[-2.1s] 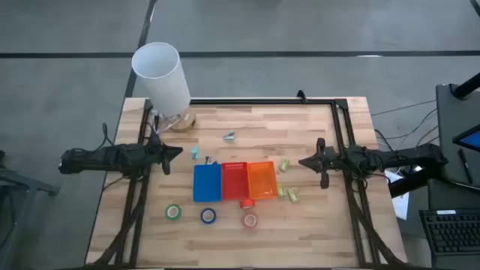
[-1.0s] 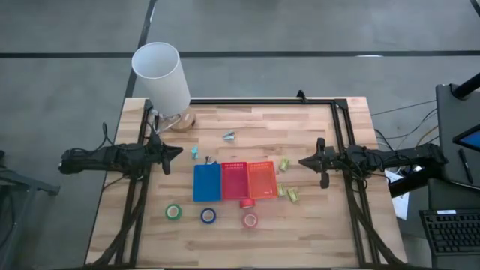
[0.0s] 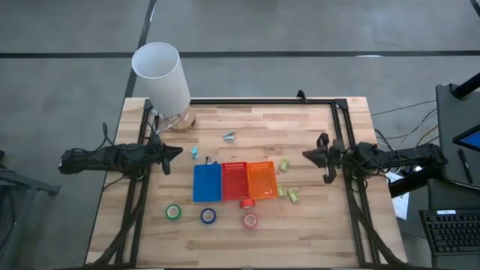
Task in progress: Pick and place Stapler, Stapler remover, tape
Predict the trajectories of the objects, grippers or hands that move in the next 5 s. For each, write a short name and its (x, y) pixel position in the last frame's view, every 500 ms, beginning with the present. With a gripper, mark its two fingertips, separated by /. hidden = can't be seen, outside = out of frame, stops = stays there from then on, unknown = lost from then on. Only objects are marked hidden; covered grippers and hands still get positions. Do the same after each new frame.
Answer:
small green stapler: (284, 165) (284, 165) (284, 165) (284, 165) (284, 165) hidden hidden (284, 165) hidden hidden (256, 163)
robot's right gripper: (303, 153)/(303, 153) (310, 130)/(310, 130) (294, 130)/(294, 130) (292, 142)/(292, 142) (285, 161)/(290, 156) (285, 173)/(290, 160) (283, 172)/(288, 158) (282, 173)/(286, 160) (281, 170)/(285, 162) (278, 165)/(283, 157) (255, 168)/(258, 159)

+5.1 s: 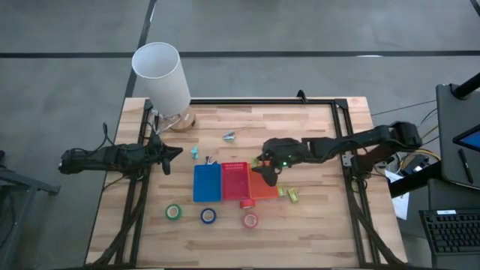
small green stapler: (256, 163) (246, 171) (239, 178) stops
robot's right gripper: (251, 169)/(254, 161) (236, 177)/(237, 167) (239, 183)/(239, 171) (240, 183)/(240, 170) (260, 185)/(258, 171) (288, 200)/(286, 185) (294, 204)/(289, 186) (295, 205)/(290, 188) (294, 206)/(290, 189) (292, 203)/(288, 190) (291, 202)/(288, 191)

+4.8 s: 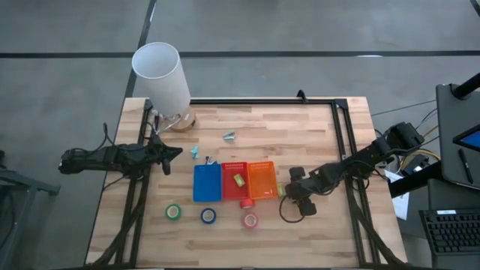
robot's right gripper: (292, 202)/(289, 191) (291, 201)/(289, 190) (269, 190)/(267, 178) (240, 182)/(238, 170) (241, 186)/(237, 177) (241, 187)/(236, 176) (242, 186)/(236, 172) (261, 183)/(257, 169) (282, 191)/(279, 177) (282, 195)/(280, 181) (282, 199)/(279, 185)

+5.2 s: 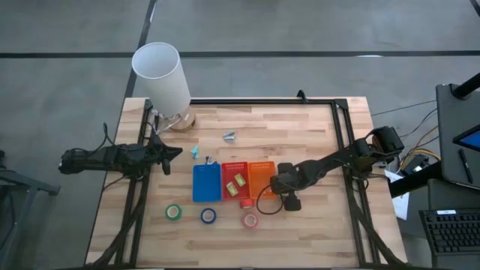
robot's right gripper: (281, 198)/(279, 185) (283, 196)/(282, 185) (282, 194)/(280, 183) (249, 182)/(247, 170) (242, 185)/(239, 174) (241, 186)/(238, 174) (241, 186)/(238, 172) (238, 176)/(238, 163) (242, 164)/(242, 164) (245, 168)/(245, 168) (240, 178)/(240, 178)

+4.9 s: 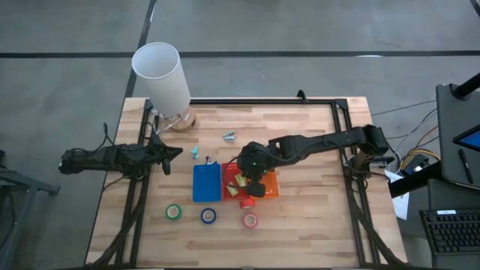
robot's right gripper: (242, 176)/(242, 176) (240, 199)/(240, 196) (248, 210)/(247, 199) (248, 213)/(246, 200) (248, 210)/(247, 198) (246, 213)/(245, 202) (244, 216)/(243, 205) (244, 217)/(243, 205) (252, 214)/(251, 203) (253, 210)/(253, 205) (249, 210)/(249, 204)

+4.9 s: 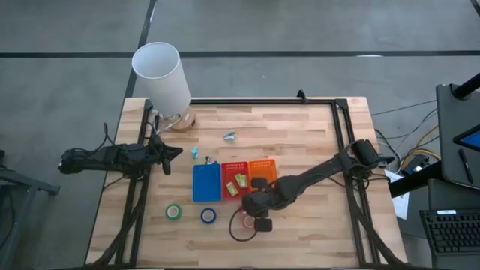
pink tape roll: (250, 223) (250, 223) (250, 223) (250, 223) (250, 223) (250, 223) hidden hidden hidden hidden (258, 180)
robot's right gripper: (251, 211)/(250, 206) (260, 186)/(261, 180) (265, 174)/(265, 169) (265, 171)/(265, 165) (264, 171)/(264, 163) (254, 203)/(254, 194) (255, 231)/(254, 223) (252, 235)/(250, 227) (252, 239)/(252, 238) (254, 238)/(254, 238) (256, 192)/(256, 191)

